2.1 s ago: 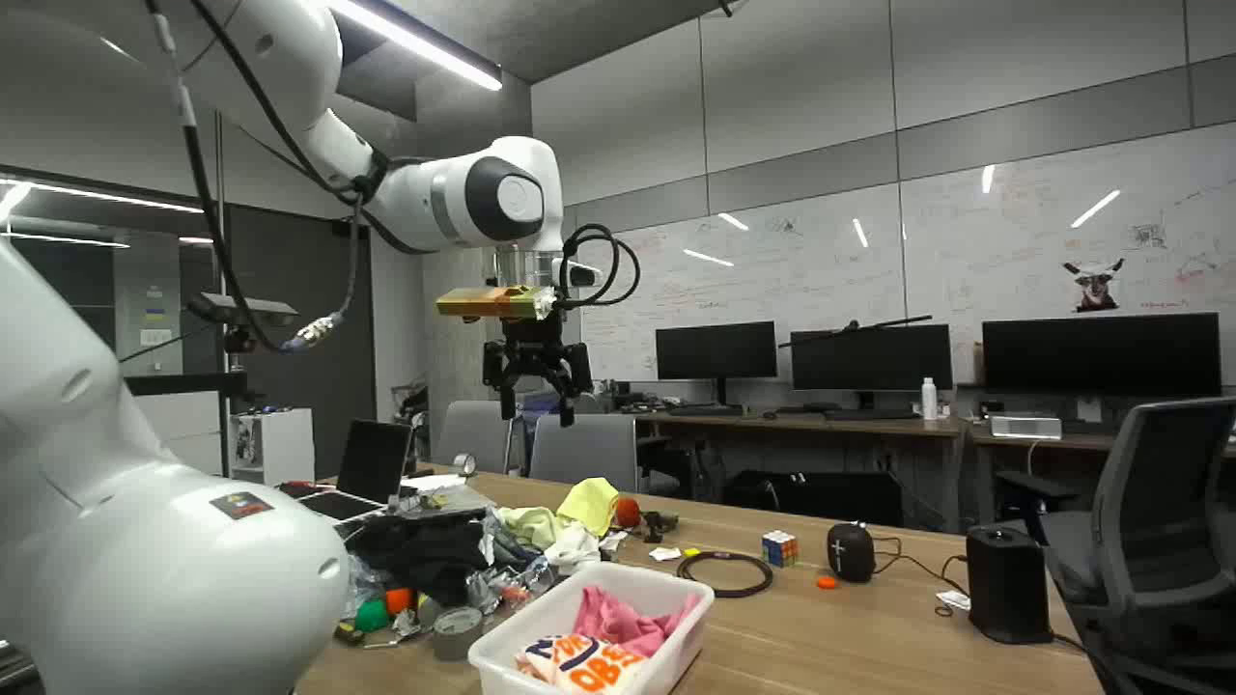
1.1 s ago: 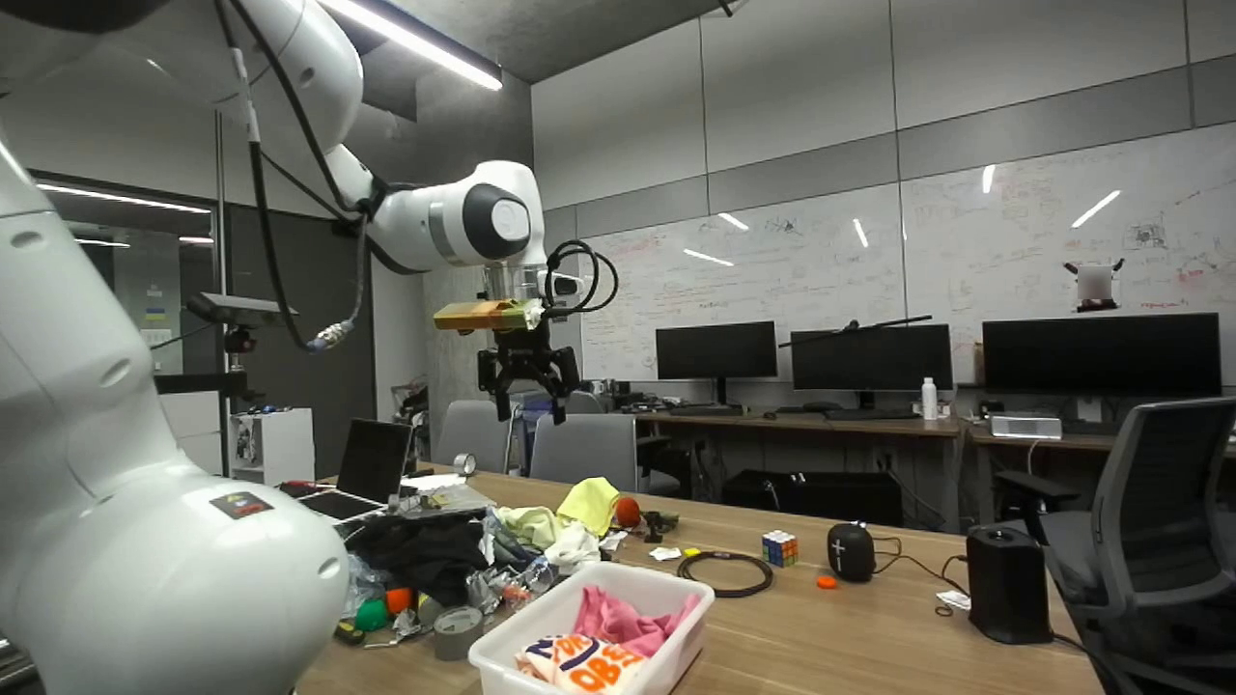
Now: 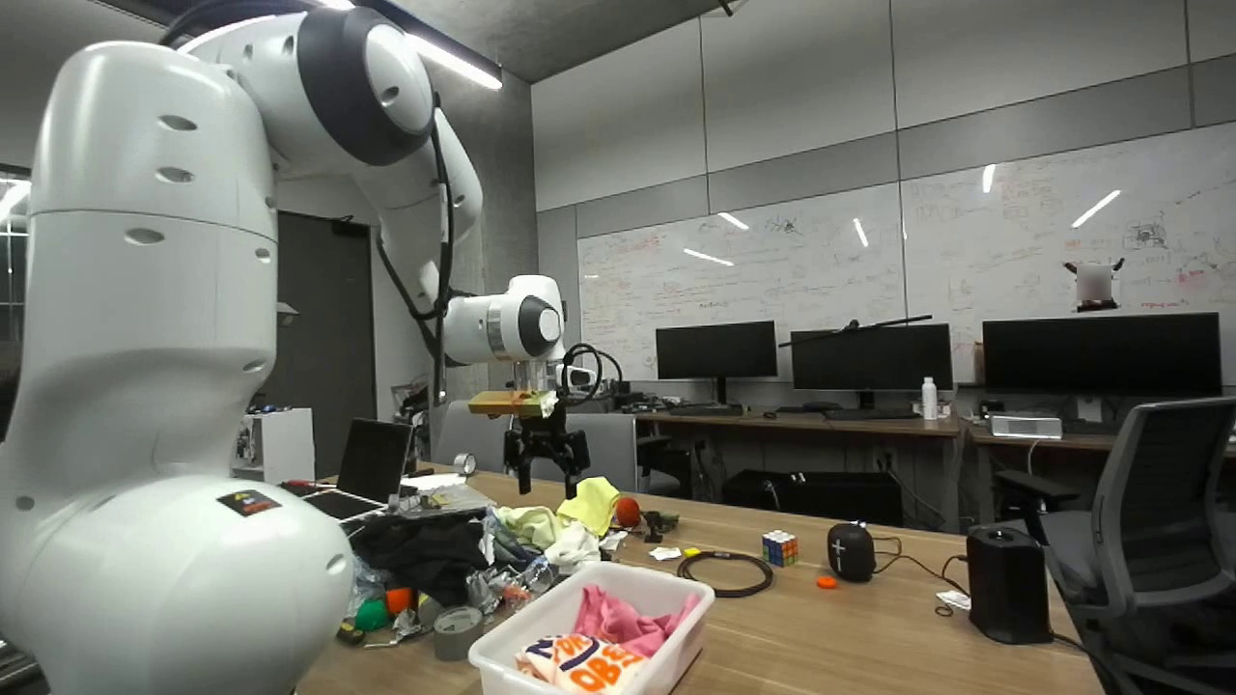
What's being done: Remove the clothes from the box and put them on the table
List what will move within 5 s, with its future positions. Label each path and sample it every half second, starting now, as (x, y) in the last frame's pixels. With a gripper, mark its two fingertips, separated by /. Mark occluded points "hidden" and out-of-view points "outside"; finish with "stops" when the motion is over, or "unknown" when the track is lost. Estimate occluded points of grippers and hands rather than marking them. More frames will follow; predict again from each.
peach printed shirt: (579, 664) (579, 664) (579, 664) (579, 664) (579, 664) (580, 664) (581, 668) (581, 669) (584, 663) (605, 614) (630, 558)
gripper: (572, 497)/(528, 493) (567, 545)/(524, 540) (573, 575)/(530, 569) (571, 606)/(527, 598) (571, 633)/(527, 625) (567, 660)/(523, 650) (565, 681)/(524, 671) outside (553, 675)/(548, 673) (590, 575)/(585, 574) (625, 451)/(620, 449)

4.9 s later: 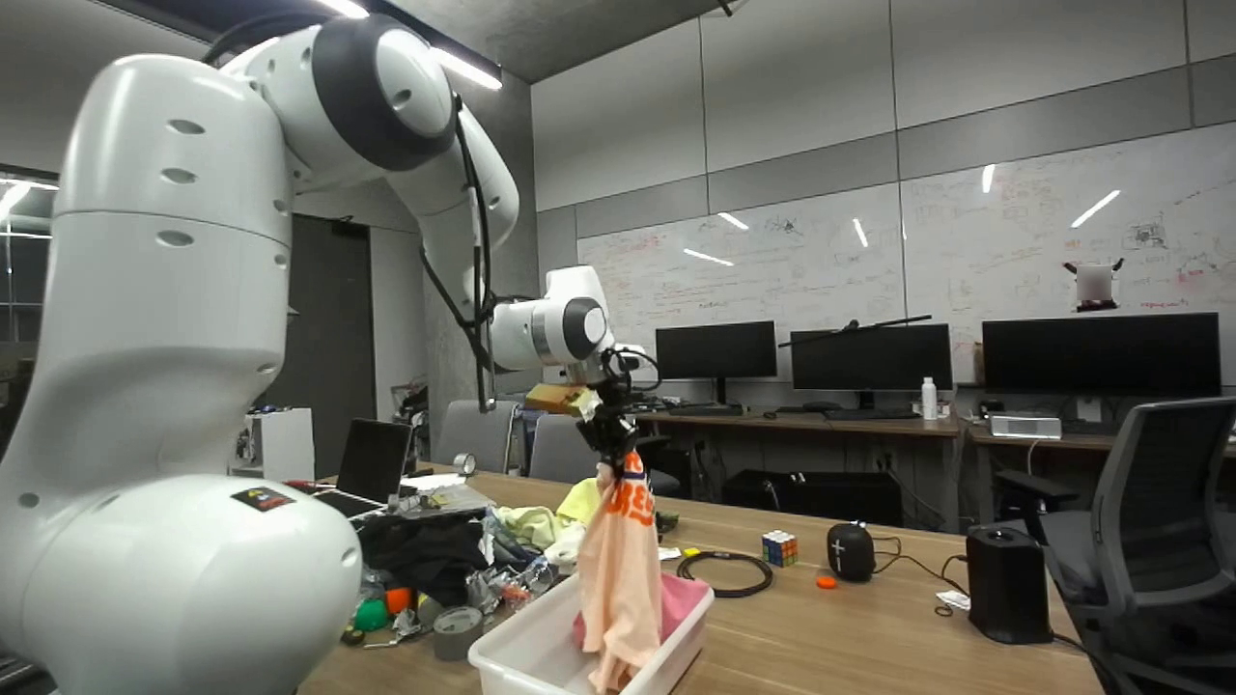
peach printed shirt: (620, 577) (656, 505) (693, 517) (731, 535) (765, 561) (778, 643) (783, 681) stops
gripper: (620, 478)/(615, 476) (638, 399)/(633, 398) (645, 381)/(641, 380) (672, 375)/(668, 373) (736, 412)/(732, 410) (756, 458)/(748, 452) (754, 463)/(731, 449) (688, 425)/(659, 416) (612, 403)/(580, 398) (582, 436)/(547, 431) (566, 492)/(530, 487)

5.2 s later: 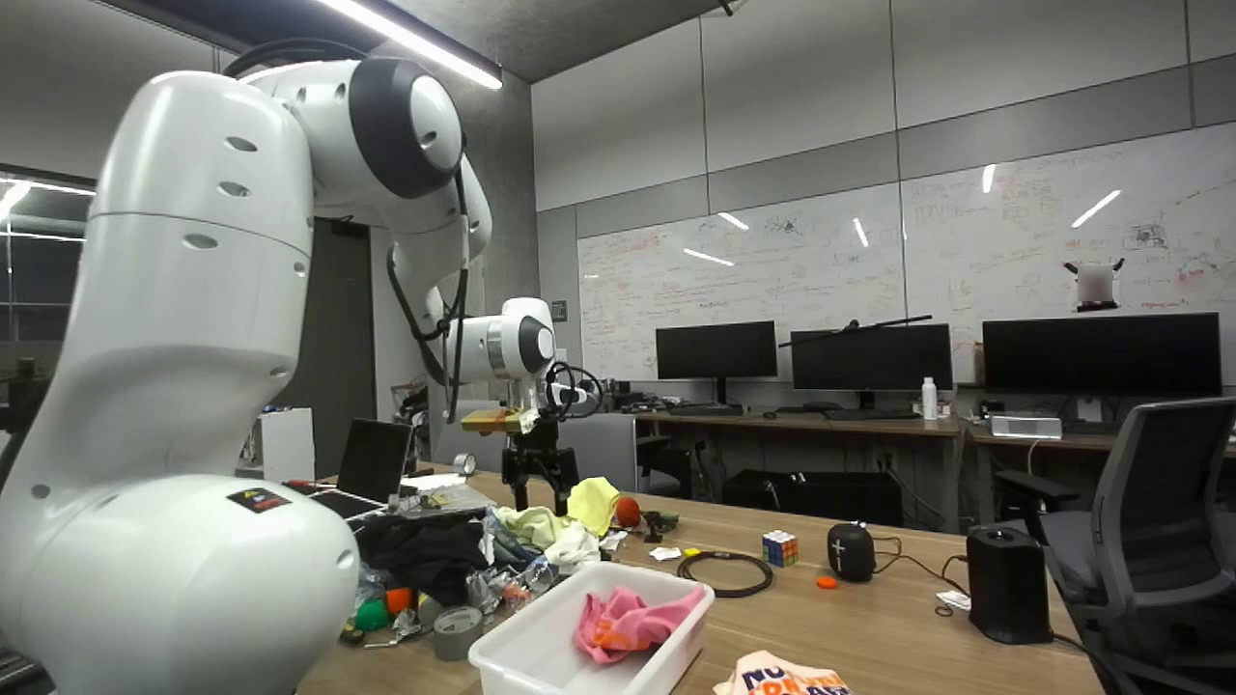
gripper: (562, 514)/(524, 510) (562, 556)/(524, 553) (579, 570)/(542, 566) (605, 570)/(571, 569) (611, 601)/(580, 600) (618, 617)/(591, 615) (623, 617)/(601, 615) (623, 613)/(602, 613) (620, 626)/(609, 626) (621, 630)/(621, 630) (622, 598)/(622, 598)

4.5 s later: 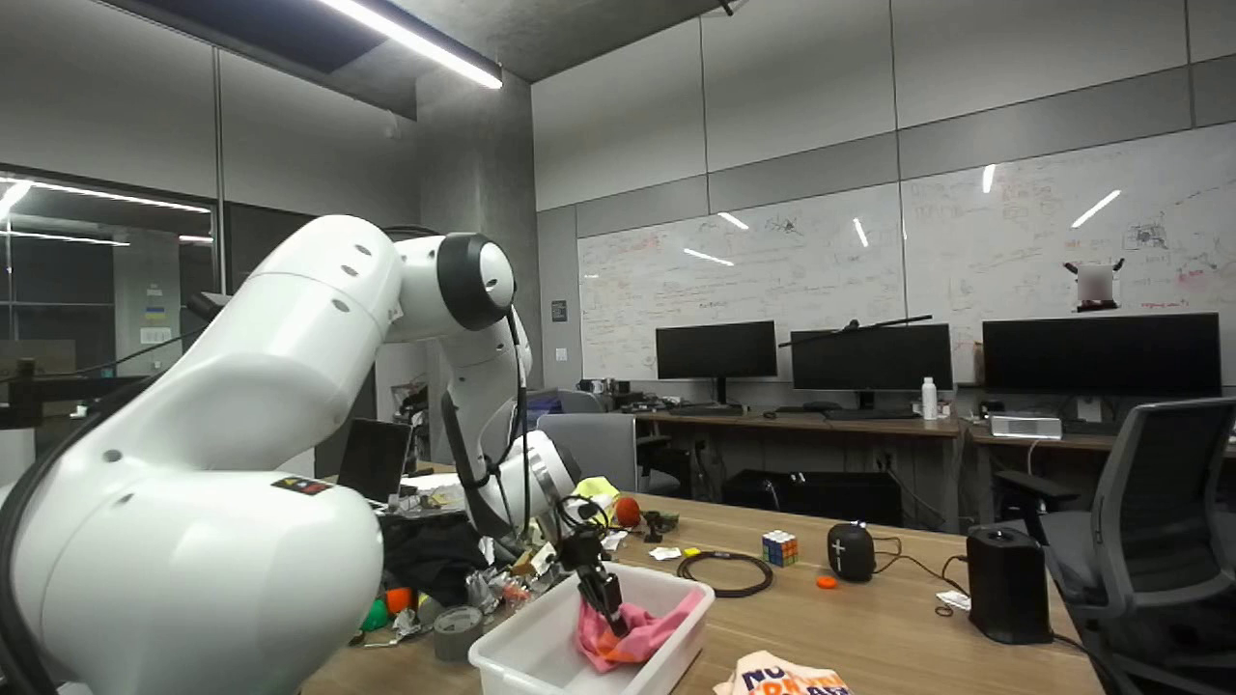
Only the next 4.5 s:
pink cloth: (631, 631) (634, 605) (639, 571) (662, 524) (706, 510) (766, 550) (775, 606) (785, 662) stops
gripper: (621, 630)/(621, 630) (622, 591)/(622, 591) (629, 484)/(628, 484) (651, 422)/(650, 422) (684, 383)/(684, 383) (739, 412)/(738, 412) (737, 441)/(731, 439) (707, 442)/(680, 439) (702, 427)/(653, 429) (690, 435)/(628, 435)

